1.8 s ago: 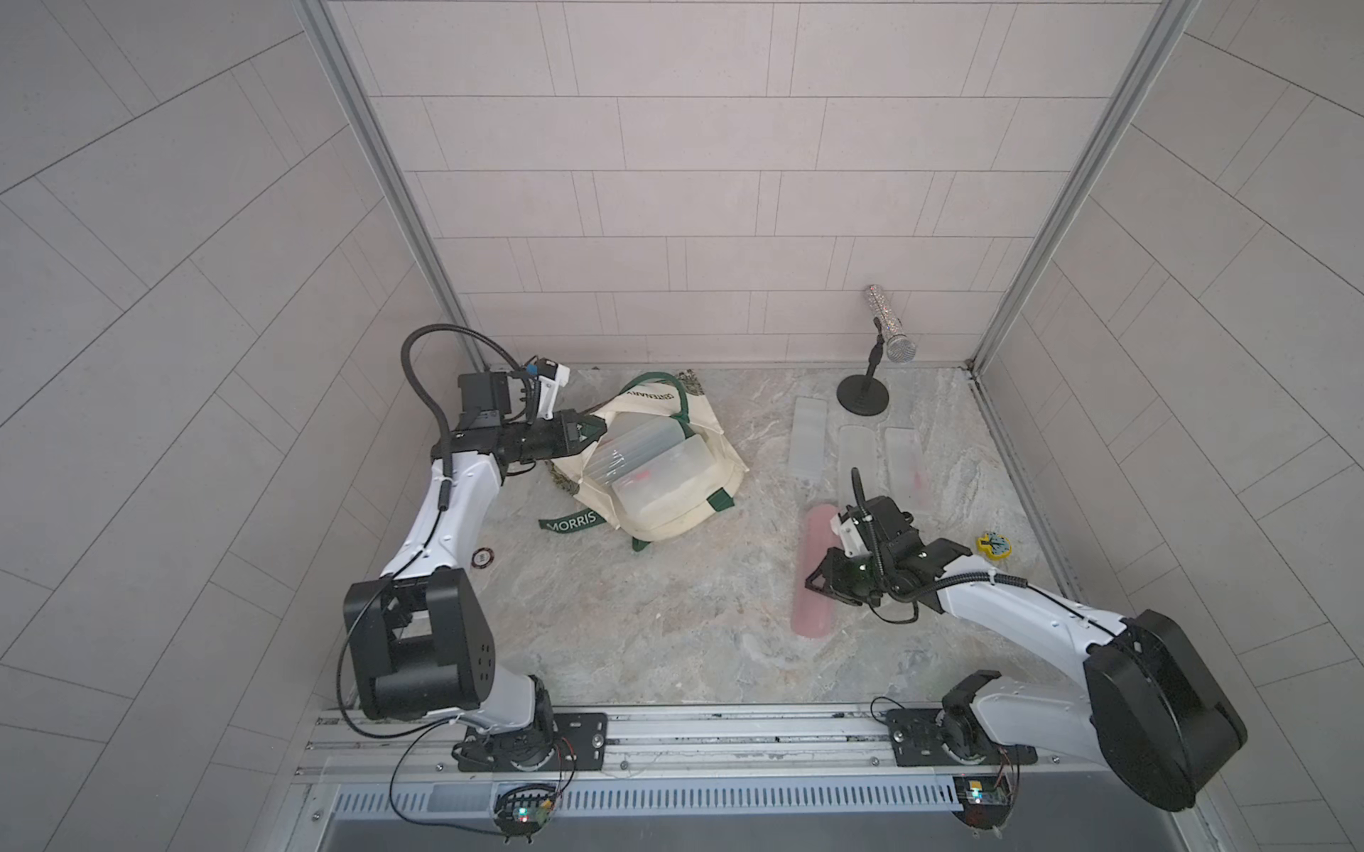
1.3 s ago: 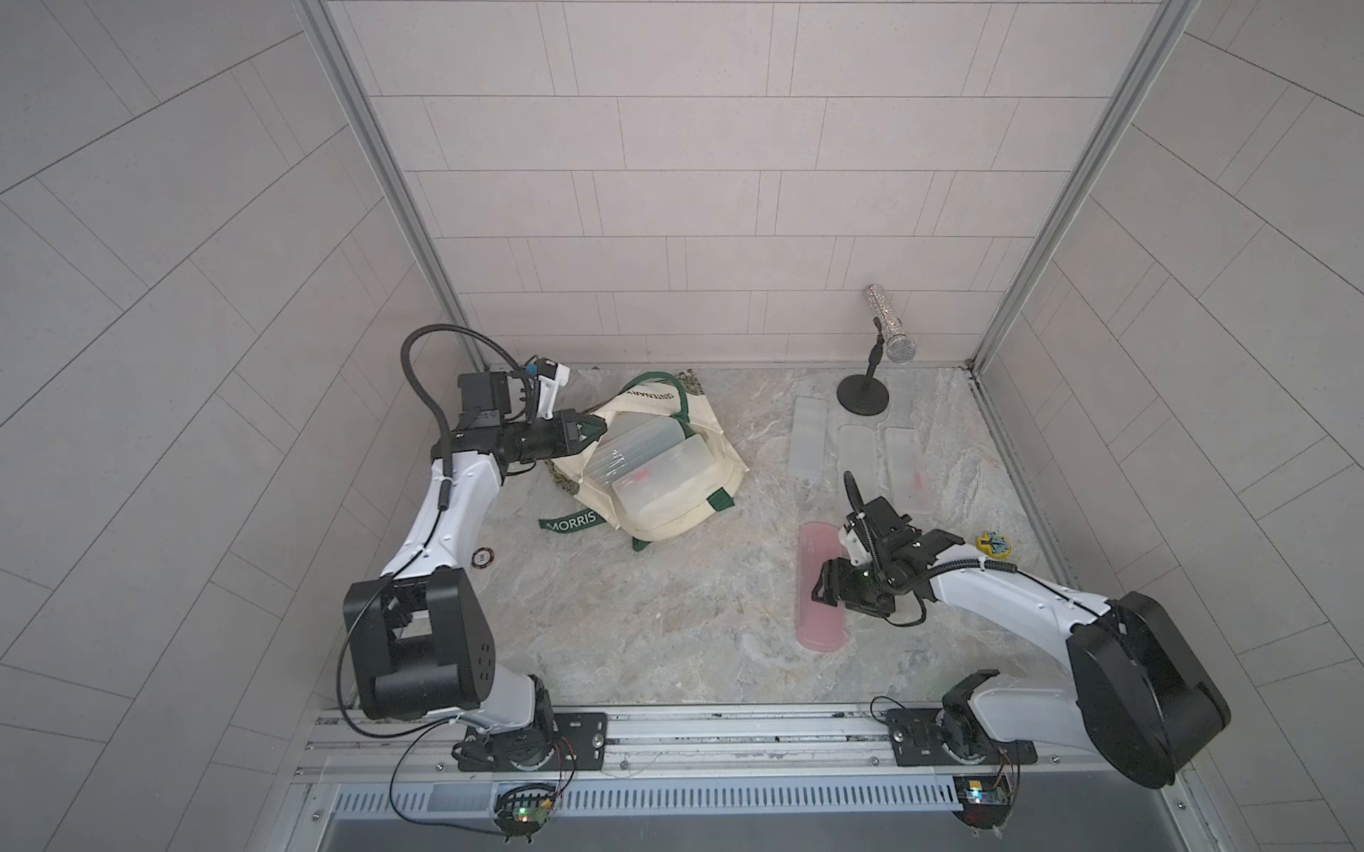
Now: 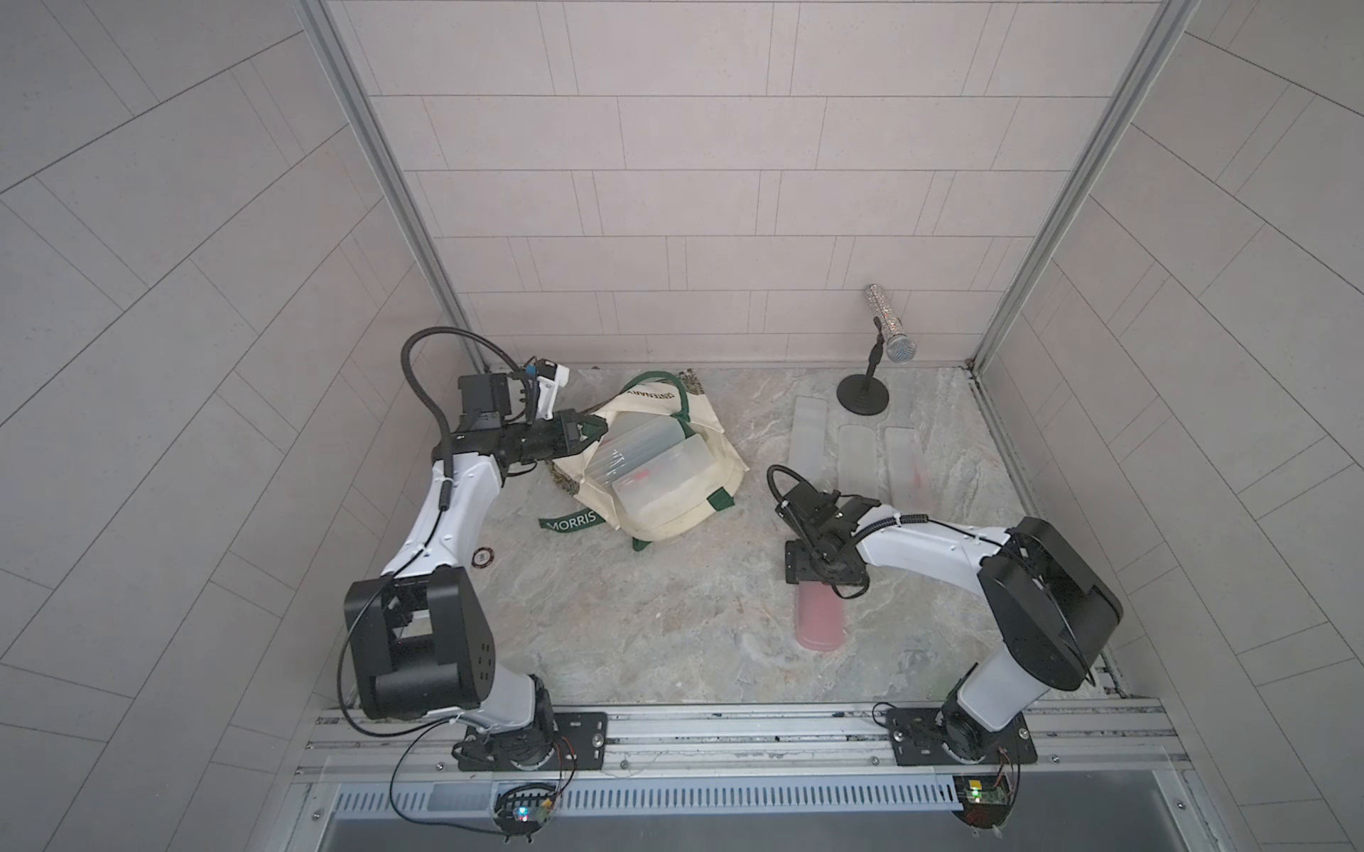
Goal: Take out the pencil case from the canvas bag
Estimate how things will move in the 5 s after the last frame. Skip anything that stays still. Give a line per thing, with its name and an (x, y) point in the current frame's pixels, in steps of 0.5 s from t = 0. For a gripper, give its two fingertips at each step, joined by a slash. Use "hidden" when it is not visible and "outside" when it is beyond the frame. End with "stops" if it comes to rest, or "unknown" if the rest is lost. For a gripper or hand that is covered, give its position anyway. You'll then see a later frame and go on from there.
pink pencil case: (818, 586) (864, 590) (898, 593) (914, 594) stops
right gripper: (789, 577)/(831, 577) (833, 580)/(880, 582) (866, 581)/(925, 584) (880, 580)/(951, 580) (875, 576)/(953, 574) (873, 561)/(947, 562) (842, 533)/(873, 547) (788, 527)/(795, 547) (731, 531)/(738, 553) (673, 535)/(681, 560) (641, 520)/(648, 548)

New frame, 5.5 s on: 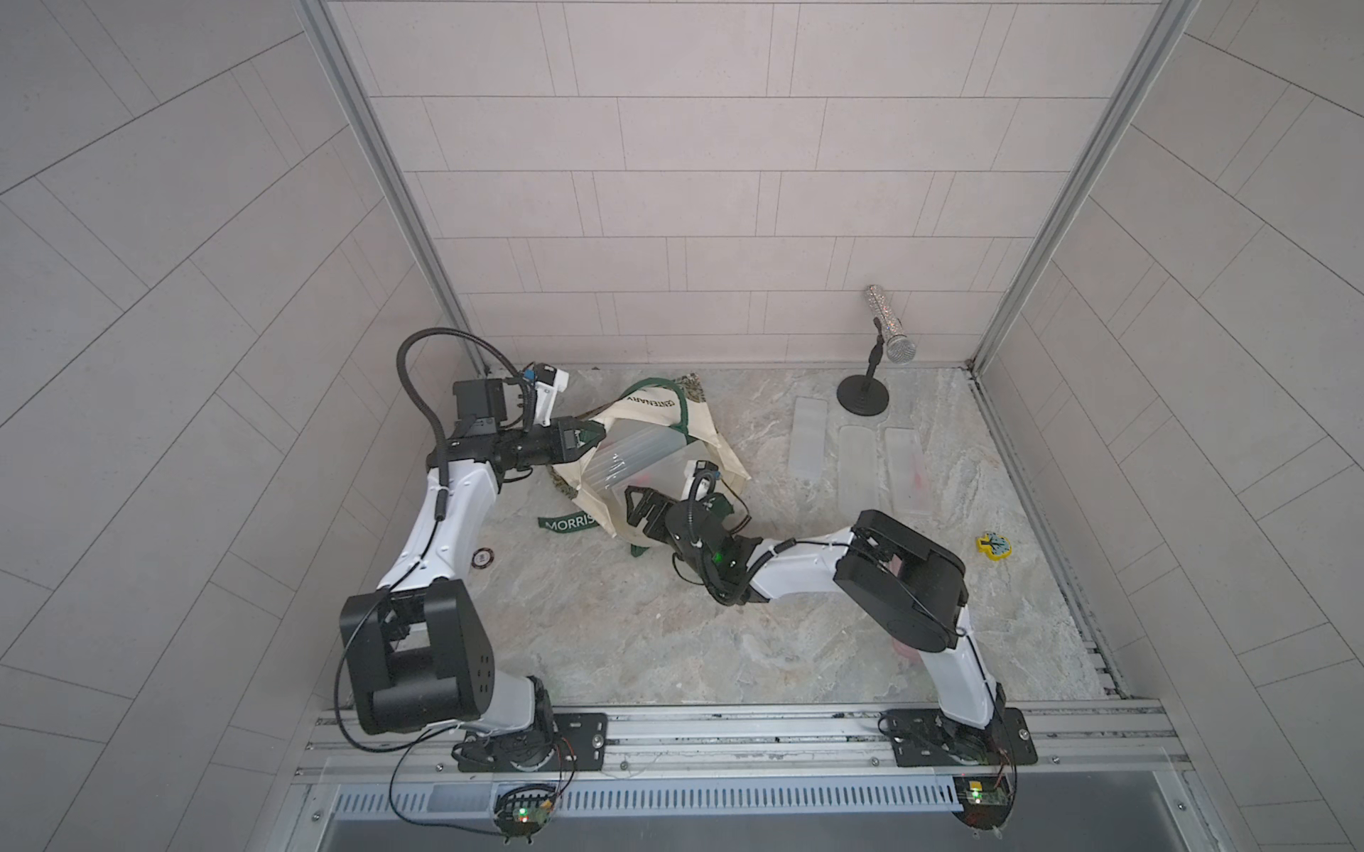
frosted rectangular pencil case: (663, 481) (661, 485) (660, 488) (658, 491) (659, 492) (664, 492) (668, 491) (671, 490) (676, 493) (681, 496) (687, 503)
right gripper: (627, 492)/(631, 524) (629, 485)/(629, 512) (632, 479)/(628, 499) (636, 478)/(633, 495) (645, 486)/(645, 501) (650, 493)/(651, 505) (651, 495)/(653, 506) (652, 496)/(654, 507) (661, 506)/(663, 516) (670, 516)/(672, 525) (680, 526)/(682, 535)

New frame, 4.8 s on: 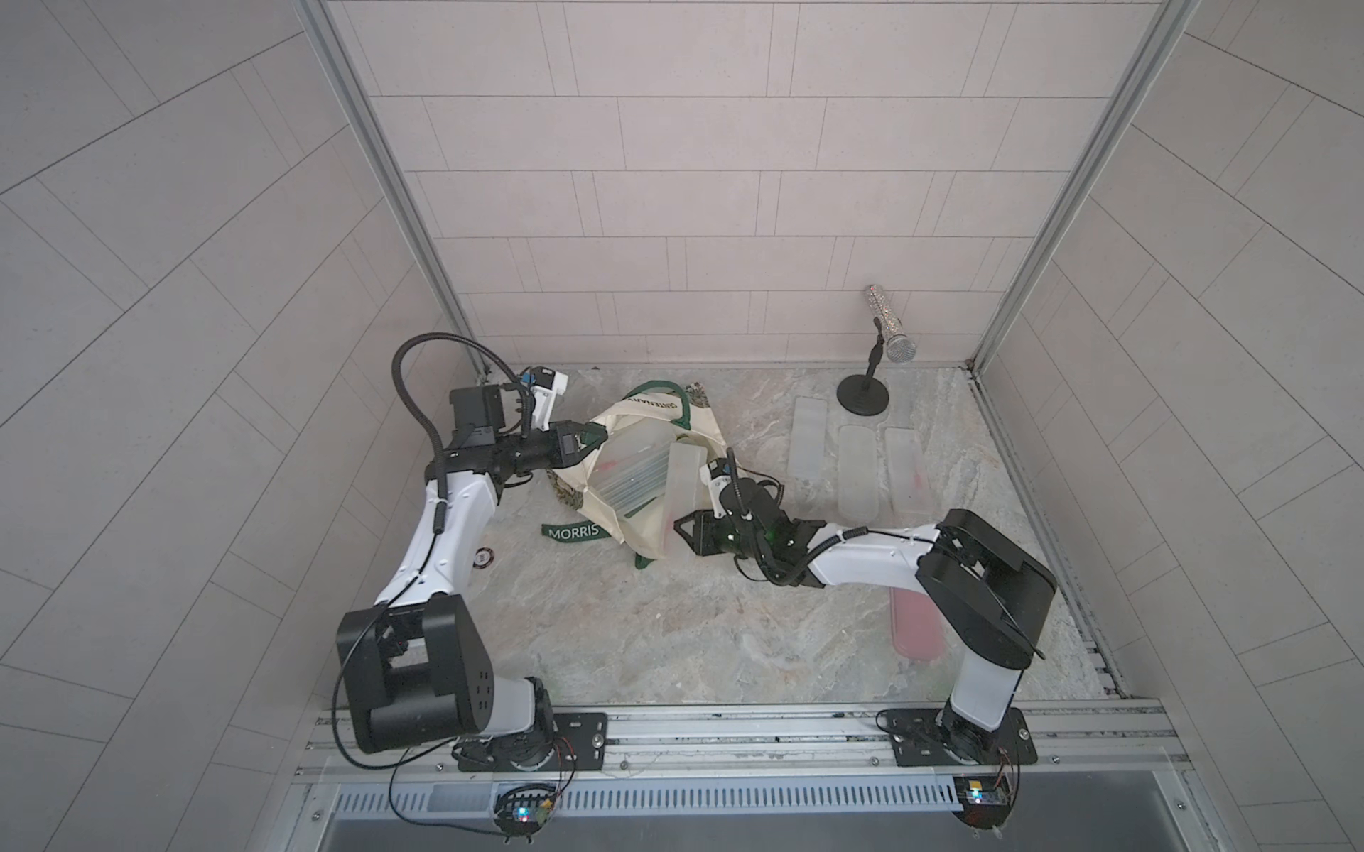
frosted rectangular pencil case: (684, 498) (694, 510) (709, 520) (735, 523) (773, 520) (801, 528) (825, 532) (831, 554) (835, 563) (835, 579) (835, 587)
right gripper: (676, 522)/(678, 530) (687, 534)/(689, 542) (702, 544)/(704, 551) (726, 546)/(728, 554) (762, 547)/(764, 554) (791, 552)/(793, 560) (812, 556)/(814, 562) (823, 573)/(825, 581) (824, 580)/(827, 587) (825, 596)/(827, 602) (825, 602)/(831, 609)

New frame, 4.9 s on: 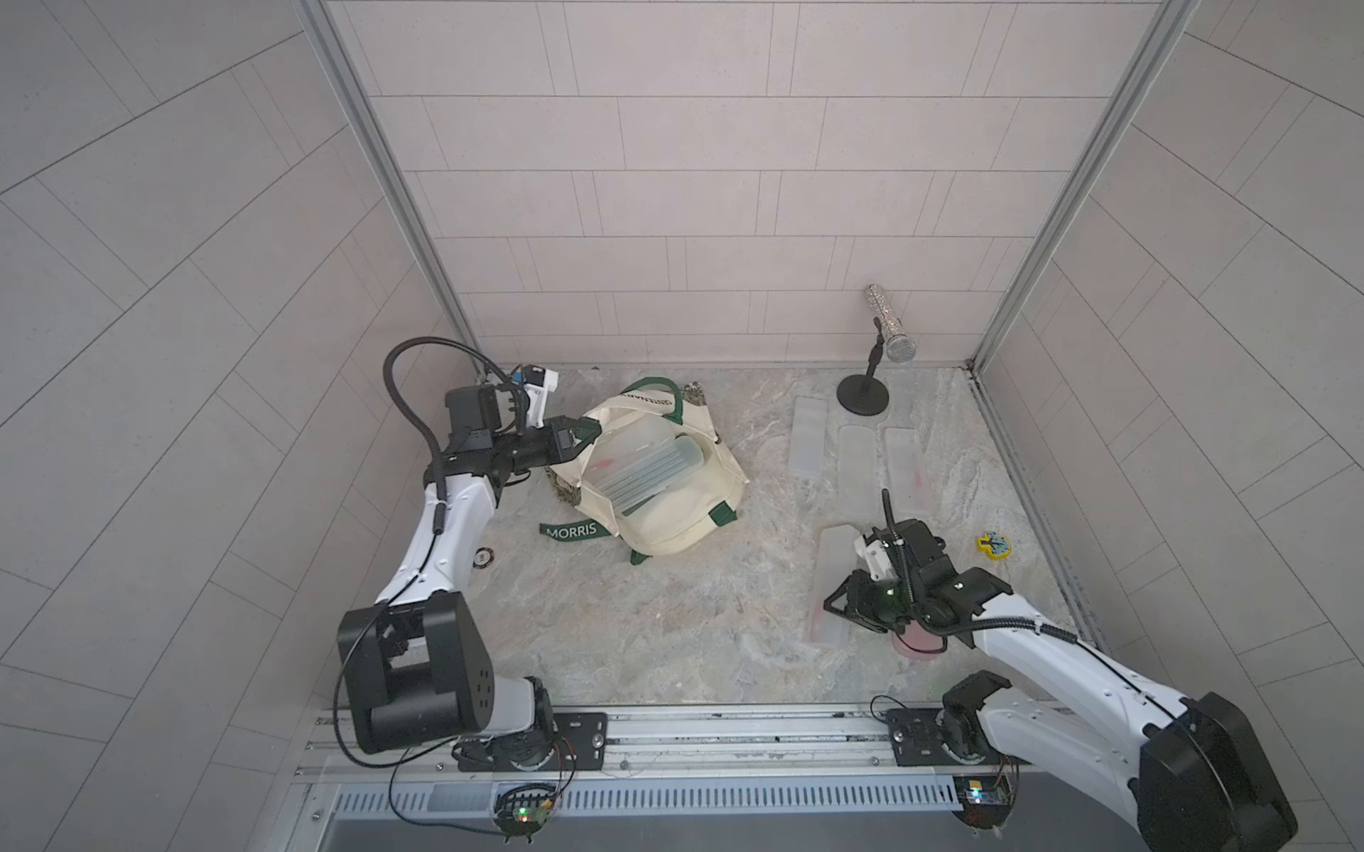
frosted rectangular pencil case: (833, 586) (840, 590) (844, 592) (844, 592) (844, 592) (844, 592) (862, 590) stops
right gripper: (823, 603)/(827, 609) (835, 597)/(846, 609) (838, 593)/(854, 606) (827, 591)/(848, 598) (814, 591)/(841, 594) (816, 596)/(843, 596) (830, 590)/(858, 592) (821, 572)/(841, 576) (782, 538)/(798, 563) (726, 531)/(743, 566) (679, 529)/(697, 566)

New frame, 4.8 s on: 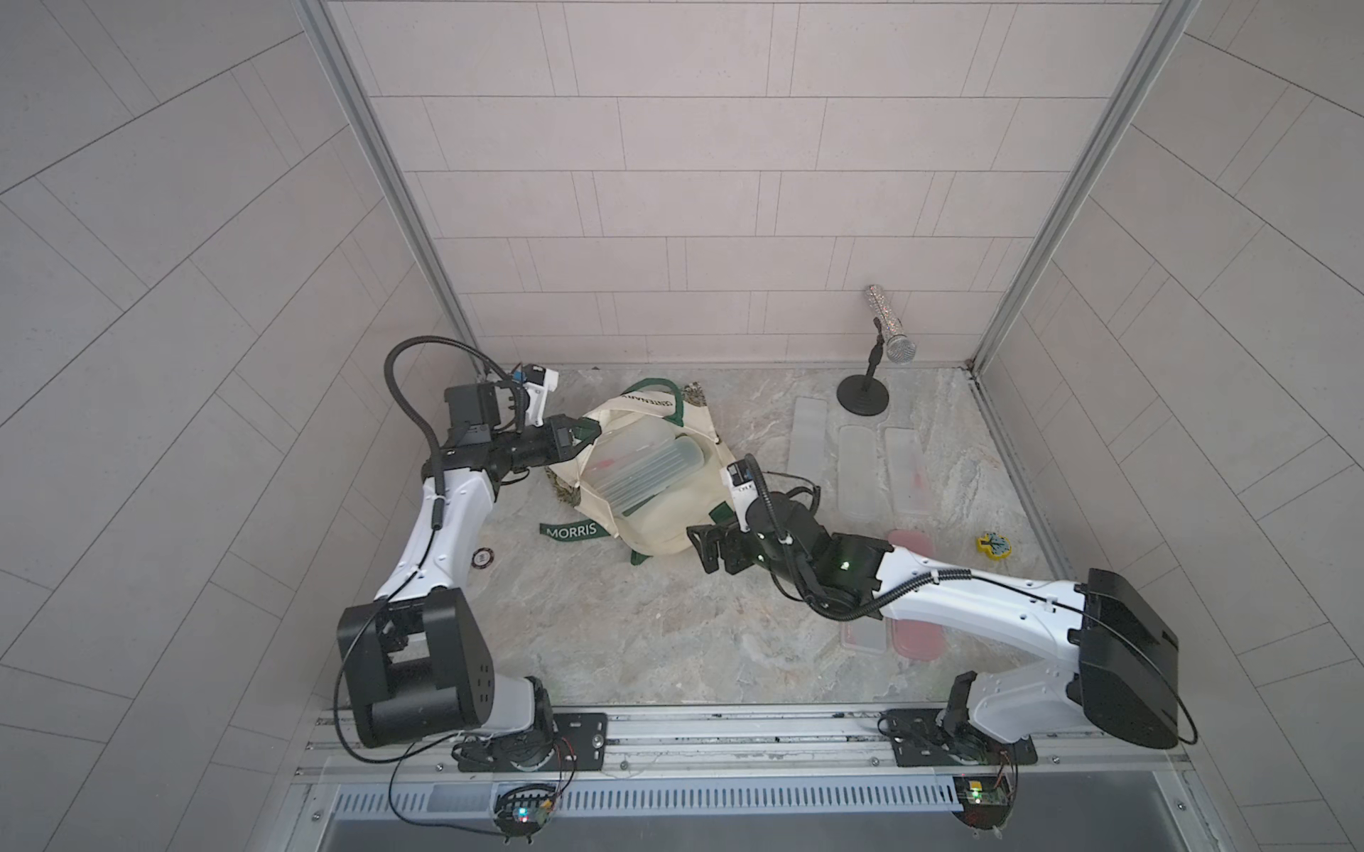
right gripper: (688, 532)/(708, 571) (665, 523)/(680, 559) (642, 513)/(653, 548) (626, 500)/(632, 531) (615, 485)/(617, 510) (621, 482)/(626, 500) (633, 481)/(639, 497) (644, 482)/(650, 498) (645, 482)/(651, 497) (636, 476)/(642, 491) (633, 473)/(637, 488)

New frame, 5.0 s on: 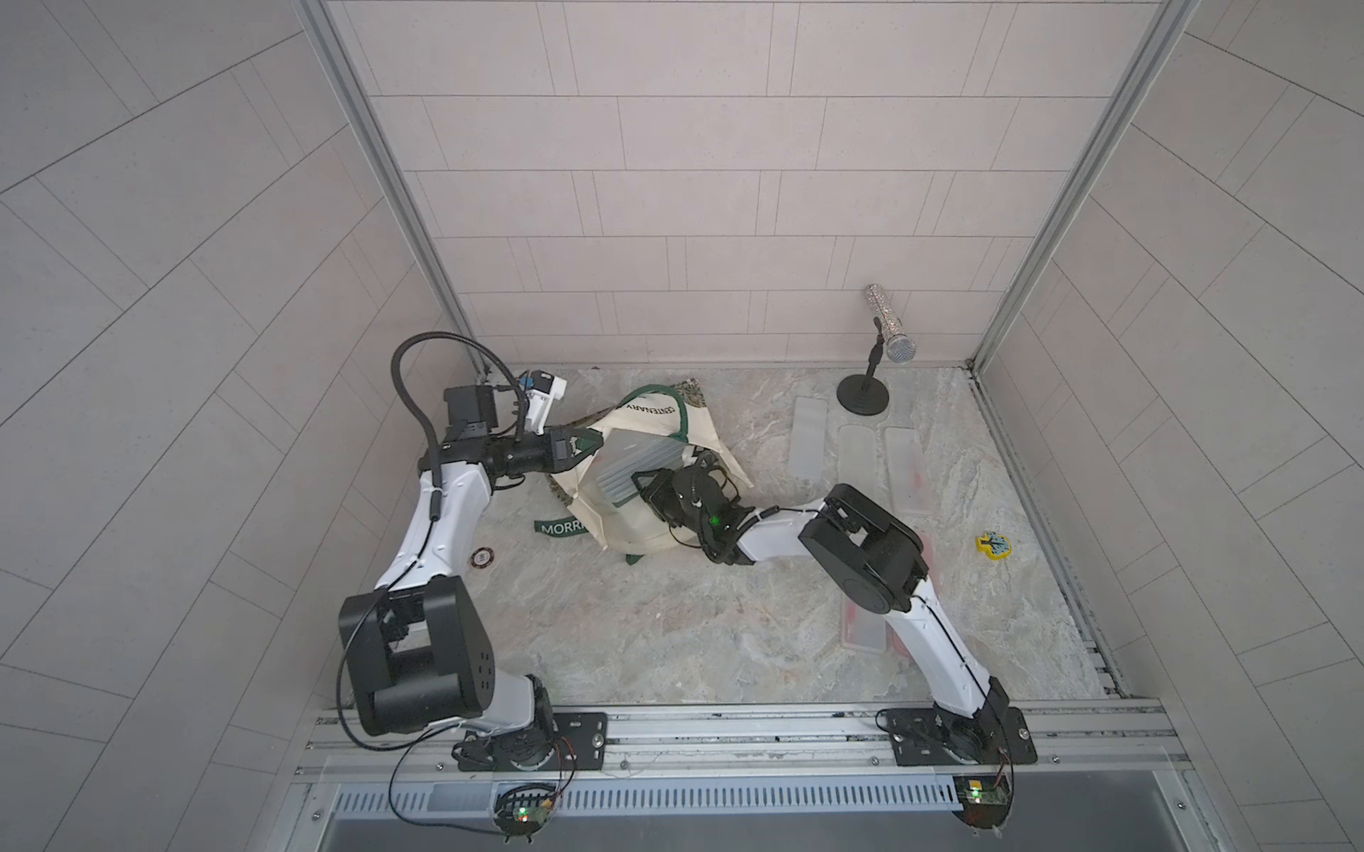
ribbed translucent rounded pencil case: (646, 471) (648, 470) (650, 469) (648, 470) (643, 479) (640, 485) (641, 486) (645, 486) (659, 484) (682, 475) (706, 465)
right gripper: (633, 473)/(637, 488) (627, 470)/(632, 484) (620, 466)/(627, 479) (627, 468)/(632, 479) (630, 481)/(635, 488) (633, 490)/(635, 497) (635, 496)/(637, 502) (638, 501)/(640, 507) (652, 501)/(654, 507) (675, 495)/(677, 502) (699, 486)/(701, 494)

